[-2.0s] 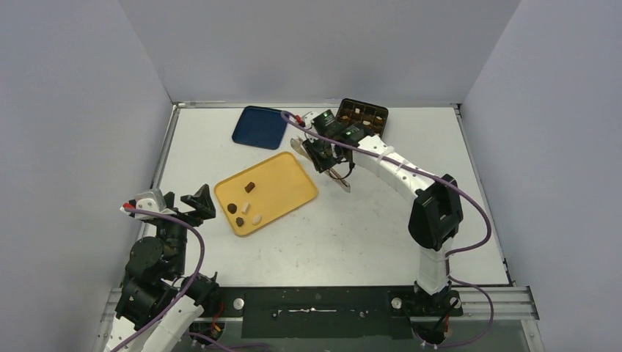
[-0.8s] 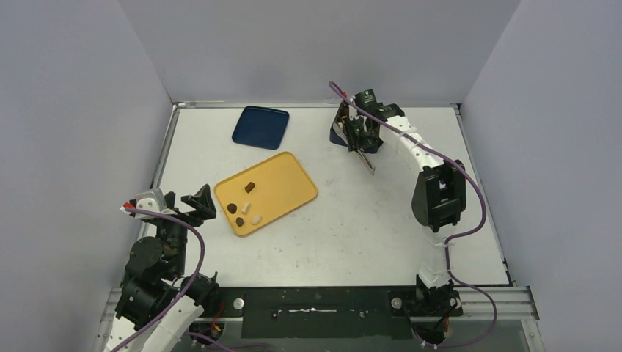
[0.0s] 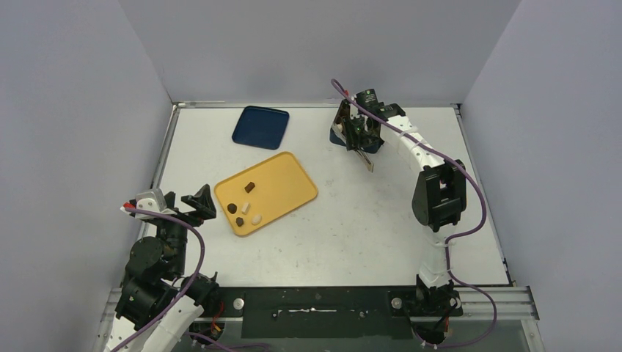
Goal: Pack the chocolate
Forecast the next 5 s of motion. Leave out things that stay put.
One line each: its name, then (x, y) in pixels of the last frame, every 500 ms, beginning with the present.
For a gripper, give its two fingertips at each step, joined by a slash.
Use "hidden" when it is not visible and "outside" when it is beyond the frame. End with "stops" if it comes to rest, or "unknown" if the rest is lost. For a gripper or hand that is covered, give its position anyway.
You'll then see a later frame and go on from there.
metal tongs: (352, 145) (352, 145) (368, 140) (399, 170) (405, 182) (407, 189) stops
robot's left gripper: (175, 190)/(206, 183) (175, 190)/(206, 183) (179, 189)/(210, 183) (182, 188)/(213, 183) (183, 188)/(214, 182) (184, 187)/(215, 182) (190, 185)/(221, 181) (231, 148)/(257, 146) (231, 122)/(240, 120) (237, 120)/(245, 119) (235, 129)/(243, 128)
robot's right gripper: (350, 149)/(358, 147) (349, 149)/(358, 147) (365, 143)/(374, 142) (398, 172)/(407, 174) (401, 197)/(412, 201) (399, 187)/(422, 198) (391, 185)/(415, 194) (365, 178)/(391, 181) (352, 174)/(377, 175) (341, 172)/(367, 170) (340, 172)/(366, 169)

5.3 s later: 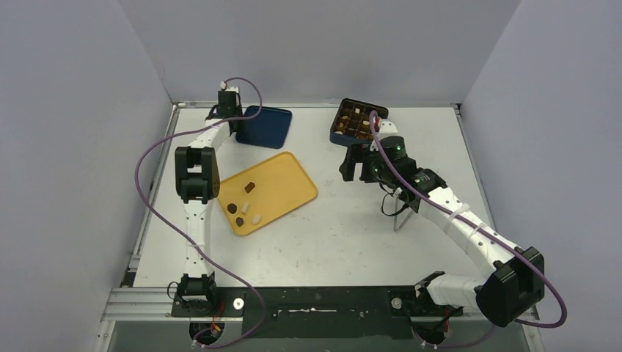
dark blue lid: (264, 127) (267, 113) (302, 107) (312, 120) (314, 126) (317, 127) (319, 126) (342, 106) (375, 94) (378, 102) (367, 109)
robot's left gripper: (239, 128)/(239, 128) (244, 107)/(244, 107) (282, 110)/(282, 110) (282, 105)/(282, 105) (286, 115)/(286, 115) (286, 118)/(286, 118) (282, 119)/(286, 117) (267, 105)/(288, 99) (279, 108)/(301, 106) (297, 119)/(313, 116) (306, 119)/(319, 117)
robot's right gripper: (342, 168)/(368, 167) (339, 155)/(364, 152) (332, 154)/(351, 136) (329, 166)/(341, 141) (330, 161)/(334, 145) (333, 150)/(335, 141) (335, 144)/(336, 142) (342, 135)/(343, 134) (393, 111)/(394, 111) (378, 115)/(378, 117) (369, 120)/(369, 121)

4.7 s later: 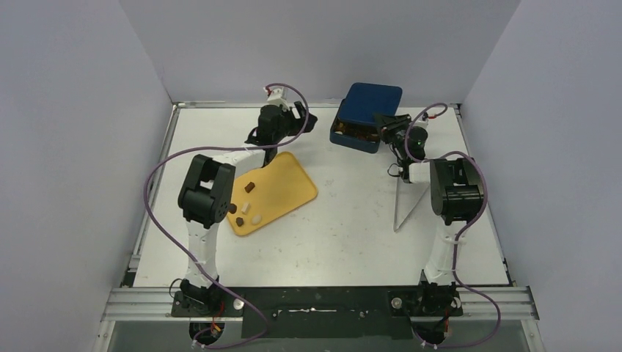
dark blue lid: (369, 105) (365, 113) stops
robot's left gripper: (300, 121)/(315, 118) (313, 120)/(325, 119) (320, 125)/(330, 124) (323, 126)/(334, 125) (323, 124)/(335, 123) (325, 122)/(335, 121) (325, 121)/(335, 120) (327, 121)/(335, 120) (331, 126)/(335, 125) (332, 127)/(337, 126) (333, 125)/(340, 125)
robot's right gripper: (373, 115)/(373, 116) (366, 124)/(366, 126) (366, 129)/(366, 132) (366, 126)/(366, 127) (364, 123)/(364, 125) (363, 128)/(363, 130) (365, 128)/(365, 129) (366, 128)/(366, 130) (371, 127)/(372, 131) (378, 131)/(379, 135) (385, 131)/(385, 134)

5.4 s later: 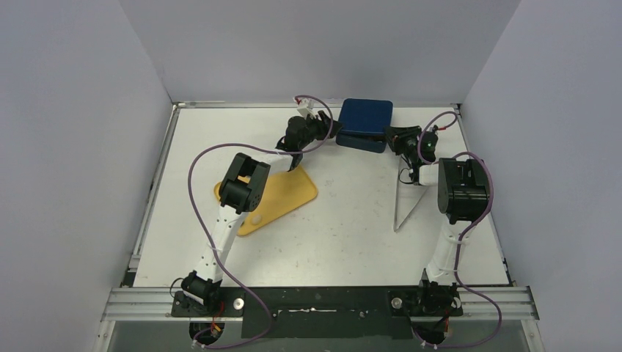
robot's right gripper: (385, 128)/(385, 130) (385, 132)/(385, 134) (385, 133)/(386, 136) (387, 133)/(389, 137) (393, 140)/(395, 144) (394, 131)/(396, 135) (394, 125)/(397, 129) stops

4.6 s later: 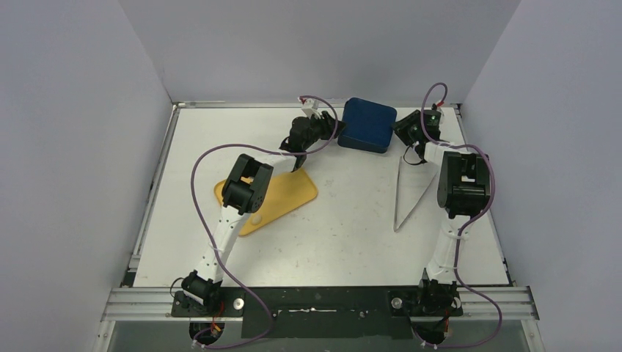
robot's right gripper: (393, 126)/(396, 130) (392, 121)/(394, 123) (391, 119)/(393, 121) (390, 114)/(392, 117) (396, 115)/(403, 122) (401, 125)/(408, 134) (397, 131)/(402, 138) (392, 125)/(396, 130) (392, 117)/(395, 120) (390, 109)/(394, 114) (390, 120)/(397, 125)

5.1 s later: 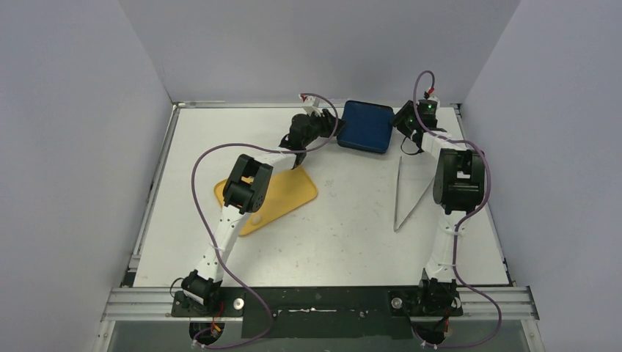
robot's right gripper: (390, 121)/(396, 126) (389, 124)/(398, 130) (389, 133)/(396, 137) (388, 134)/(393, 136) (389, 133)/(392, 135) (389, 130)/(392, 132) (389, 129)/(392, 131) (387, 116)/(391, 119) (390, 130)/(398, 136) (387, 131)/(393, 138) (385, 134)/(391, 140)

